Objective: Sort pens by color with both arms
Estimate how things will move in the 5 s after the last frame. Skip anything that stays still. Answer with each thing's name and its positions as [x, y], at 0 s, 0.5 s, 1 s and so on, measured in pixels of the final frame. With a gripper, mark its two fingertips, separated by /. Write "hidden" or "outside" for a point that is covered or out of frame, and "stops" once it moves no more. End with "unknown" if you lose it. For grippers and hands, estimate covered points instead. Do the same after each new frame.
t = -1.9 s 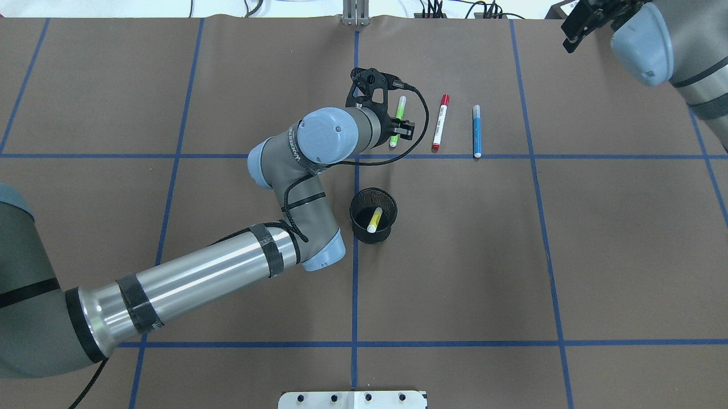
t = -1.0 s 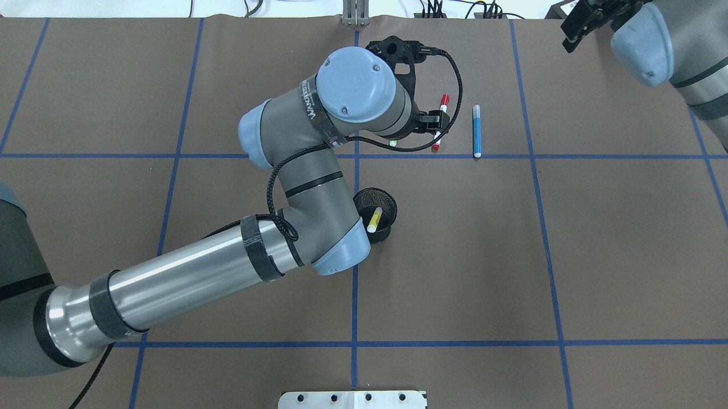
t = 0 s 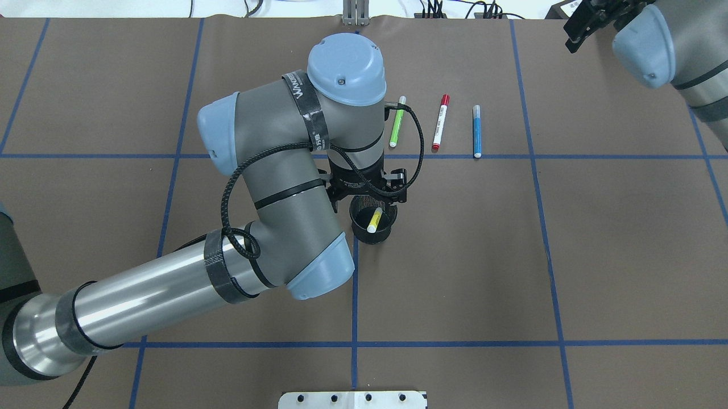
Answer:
yellow marker pen: [374, 219] [374, 219] [374, 219] [374, 219] [374, 219] [374, 220] [374, 220] [375, 219] [382, 204] [385, 178] [386, 145]
robot's left gripper: [338, 207]/[385, 208] [345, 206]/[387, 206] [356, 212]/[381, 212] [357, 216]/[381, 216] [360, 222]/[382, 223] [363, 228]/[381, 229] [366, 230]/[378, 230] [370, 232]/[379, 232] [378, 219]/[388, 219] [385, 189]/[396, 189] [387, 153]/[398, 152]

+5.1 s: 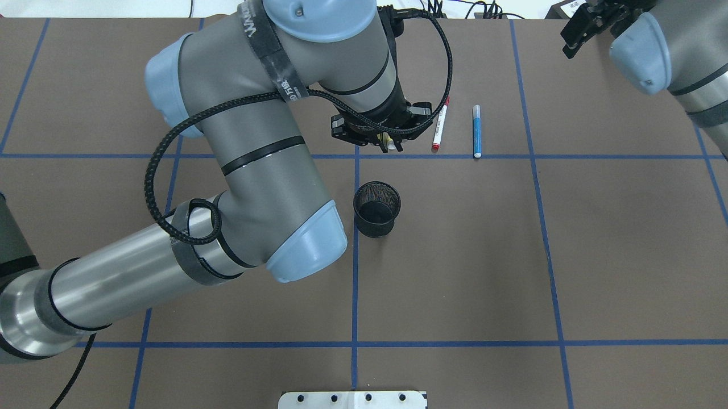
yellow marker pen: [387, 139] hidden hidden hidden [369, 114] stops
robot's left gripper: [388, 147]/[398, 146] [391, 124]/[400, 123] [373, 103]/[381, 102] [353, 106]/[360, 106] [360, 121]/[368, 122] [349, 113]/[386, 115] [300, 110]/[340, 110] [186, 117]/[228, 125] [42, 114]/[83, 131] outside outside
robot's right gripper: [568, 54]/[613, 36] [569, 55]/[613, 36] [568, 57]/[612, 39] [567, 58]/[611, 40] [567, 59]/[611, 40] [567, 59]/[611, 40] [579, 64]/[622, 45] [651, 78]/[690, 56] outside outside outside

